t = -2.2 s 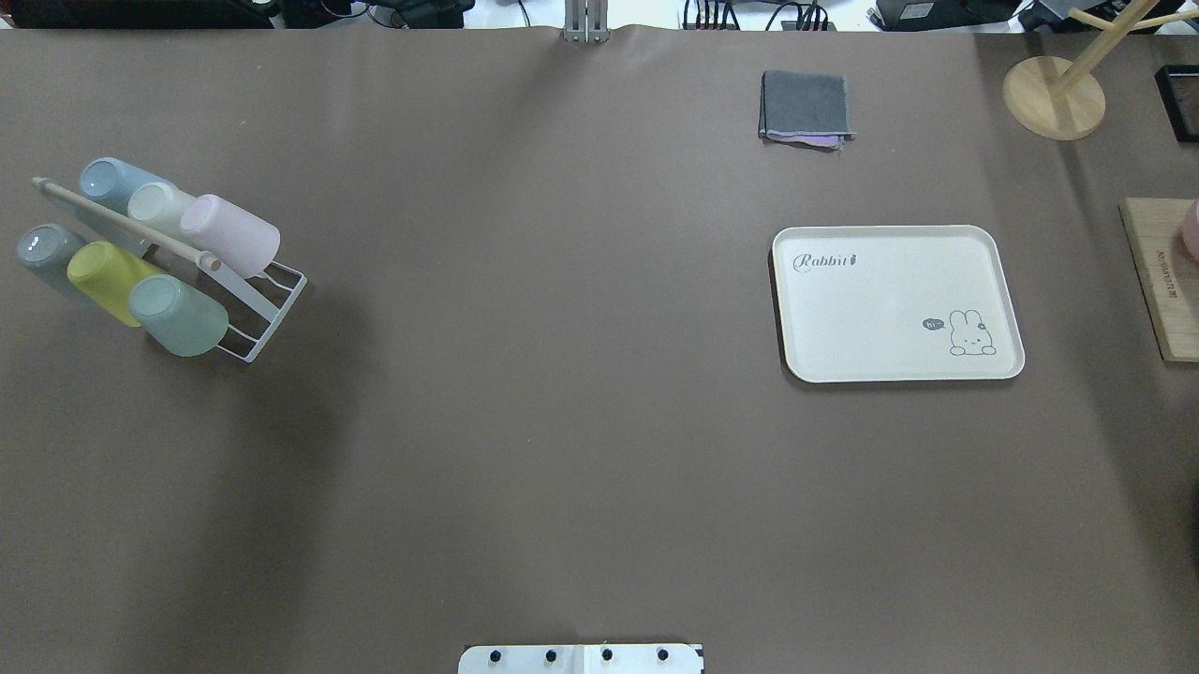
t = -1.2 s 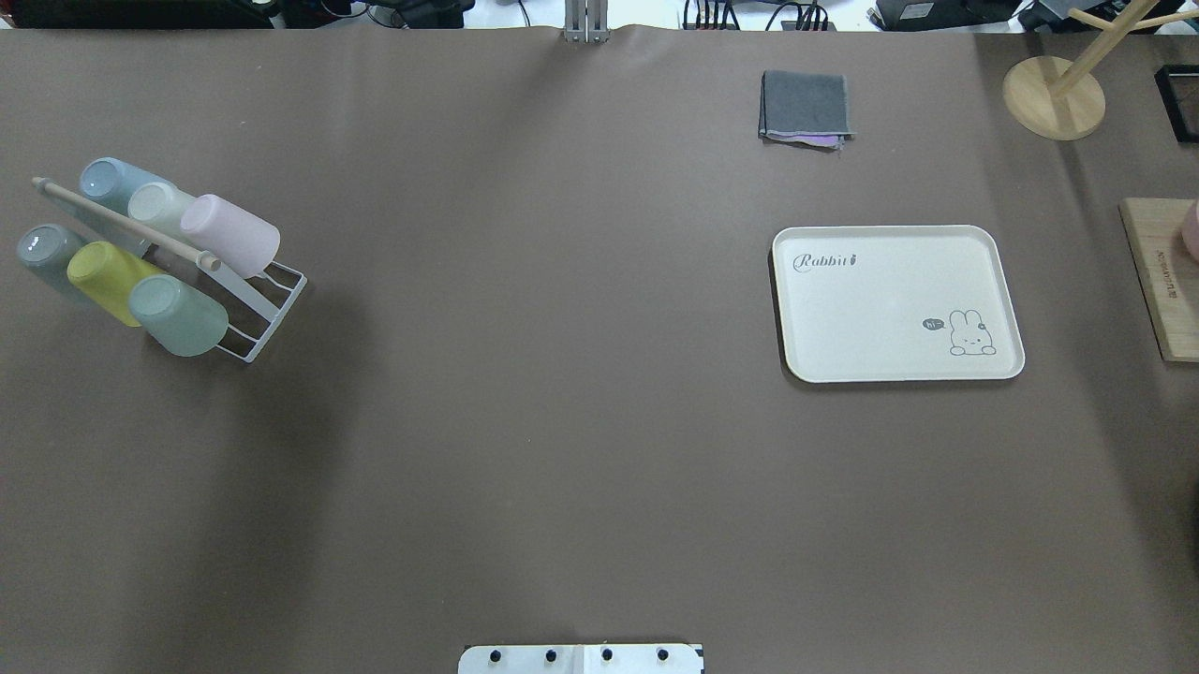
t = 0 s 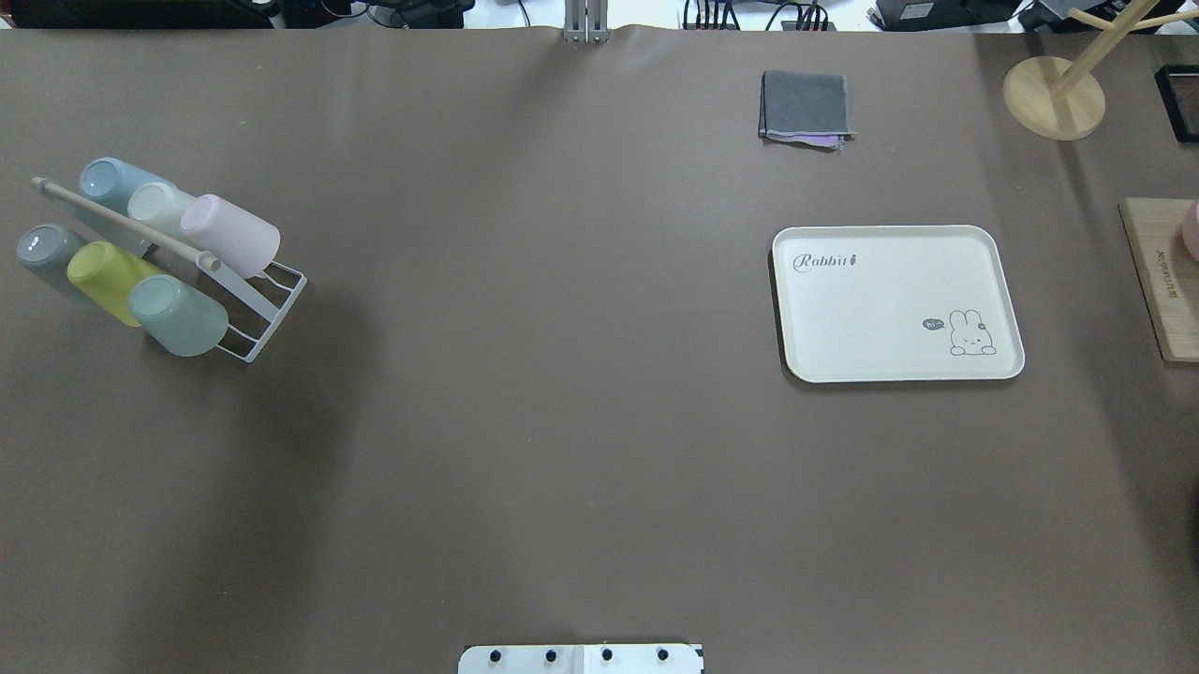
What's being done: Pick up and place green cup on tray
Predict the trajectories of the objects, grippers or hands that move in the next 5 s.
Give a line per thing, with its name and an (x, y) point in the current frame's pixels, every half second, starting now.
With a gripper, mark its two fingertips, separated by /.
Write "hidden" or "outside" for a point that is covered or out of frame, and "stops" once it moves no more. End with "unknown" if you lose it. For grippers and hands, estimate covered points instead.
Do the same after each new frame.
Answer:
robot's left gripper: outside outside outside outside outside outside outside outside (59, 253)/(23, 328) (132, 255)/(67, 313) (193, 288)/(121, 335)
robot's right gripper: outside outside outside outside outside outside (1136, 293)/outside (1042, 279)/(1108, 288) (990, 273)/(1051, 282) (974, 291)/(1032, 297) (970, 307)/(1013, 310)

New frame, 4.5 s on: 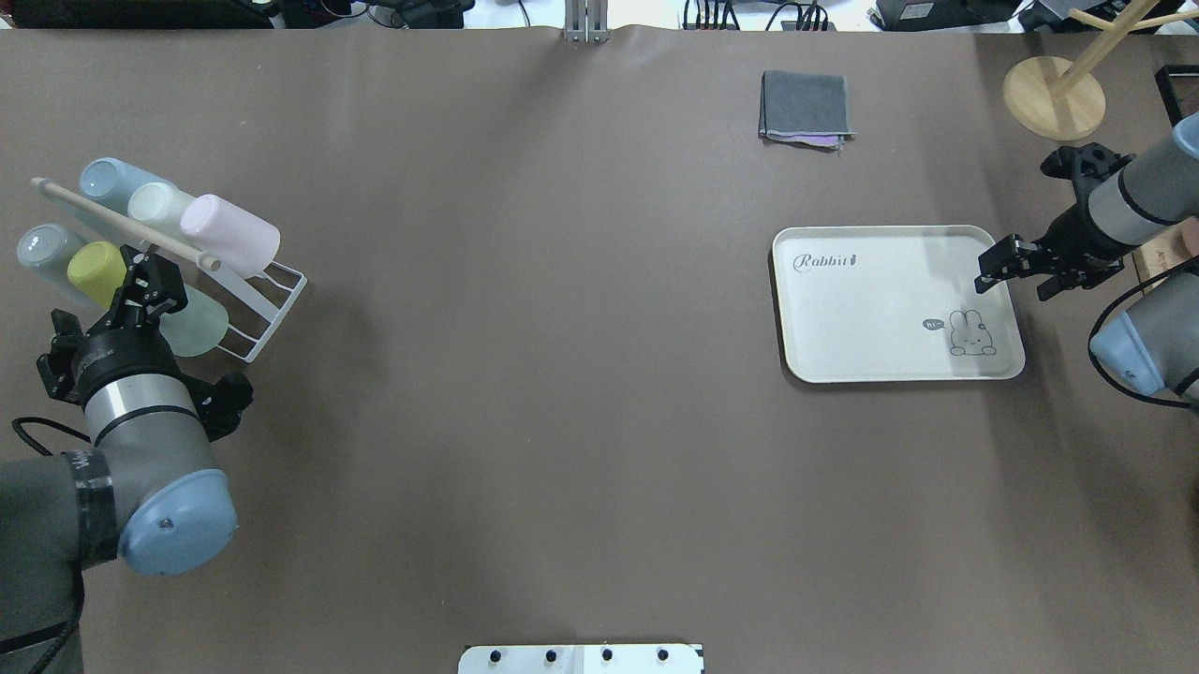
white rabbit tray: (897, 303) (897, 303) (897, 303) (897, 302) (896, 292) (844, 270) (790, 248) (736, 228) (679, 256) (622, 283) (576, 307)
robot's left gripper: (129, 255)/(65, 313) (190, 287)/(119, 334) (212, 304)/(136, 345) (204, 305)/(128, 343) (196, 293)/(122, 331) (192, 286)/(120, 324) (198, 285)/(127, 323) (203, 285)/(135, 322) (204, 285)/(135, 322) (206, 284)/(137, 318) (202, 281)/(148, 307)
robot's right gripper: (975, 290)/(1033, 296) (970, 307)/(1014, 310) (992, 310)/(1010, 312) (993, 312)/(1008, 313) (999, 302)/(1004, 303) (1005, 245)/(1008, 245) (945, 203)/(948, 204) (834, 234)/(838, 235) (745, 269)/(749, 270) (701, 306)/(704, 307) (694, 325)/(697, 326)

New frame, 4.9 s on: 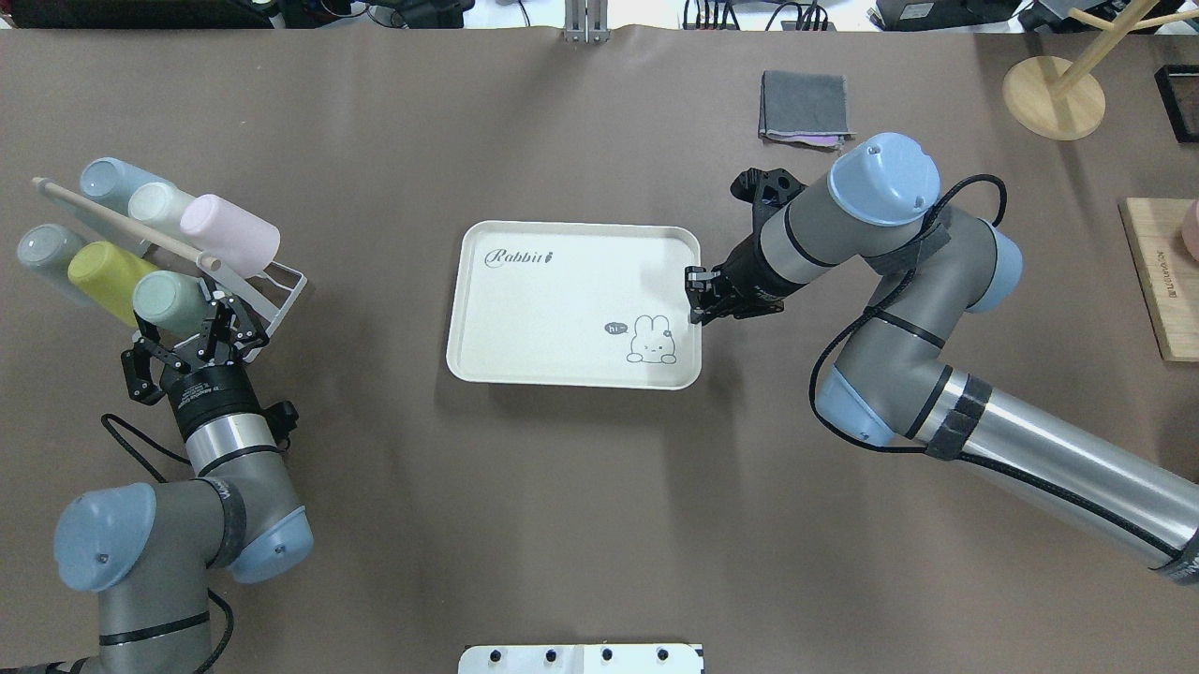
white rabbit tray: (575, 305) (580, 316) (584, 327) stops
green cup: (178, 309) (159, 303) (140, 297) (108, 290) (57, 280) (87, 281) (253, 302) (410, 274) (518, 235) (548, 234) (556, 255)
robot's left gripper: (205, 282)/(145, 311) (201, 275)/(147, 302) (181, 266)/(125, 296) (124, 255)/(66, 290) (53, 239)/(7, 290) (88, 280)/(105, 343) (216, 313)/(274, 349) (397, 287)/(452, 302) (510, 243)/(560, 251) (534, 249)/(585, 256) (535, 273)/(585, 282)
robot's right gripper: (694, 323)/(697, 323) (694, 336)/(697, 336) (700, 344)/(704, 345) (688, 337)/(723, 344) (714, 276)/(776, 293) (840, 290)/(909, 301) (994, 301)/(1066, 293) (1143, 302)/outside outside outside outside

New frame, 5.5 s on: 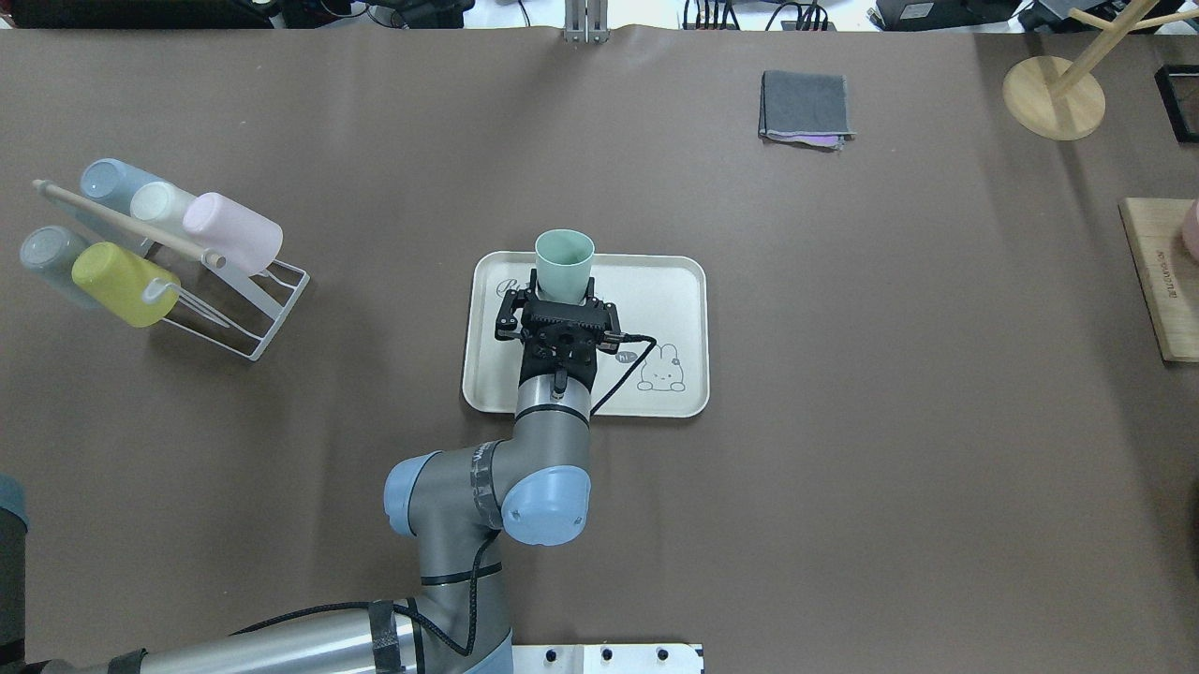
green cup: (564, 268) (553, 265) (549, 268) (554, 278) (567, 302) (575, 319) (575, 327) (575, 328) (575, 328) hidden (575, 328)
robot's left gripper: (537, 276)/(586, 284) (527, 272)/(577, 274) (525, 276)/(574, 276) (530, 288)/(579, 289) (543, 310)/(592, 311) (550, 325)/(599, 327) (551, 330)/(604, 333) (542, 329)/(611, 332) (533, 309)/(605, 310) (524, 267)/(599, 270) (465, 177)/(545, 196)

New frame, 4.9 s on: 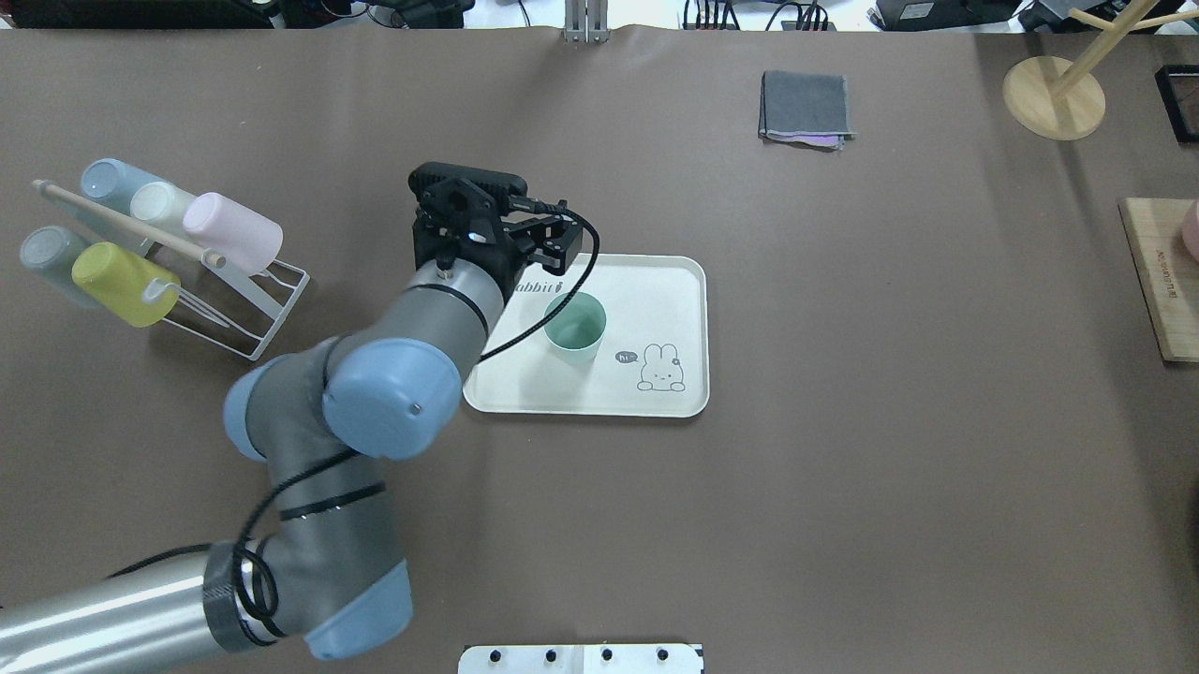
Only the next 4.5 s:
robot's left gripper: (479, 195)/(559, 209) (373, 137)/(450, 166) (139, 107)/(223, 130) outside outside outside outside outside outside outside

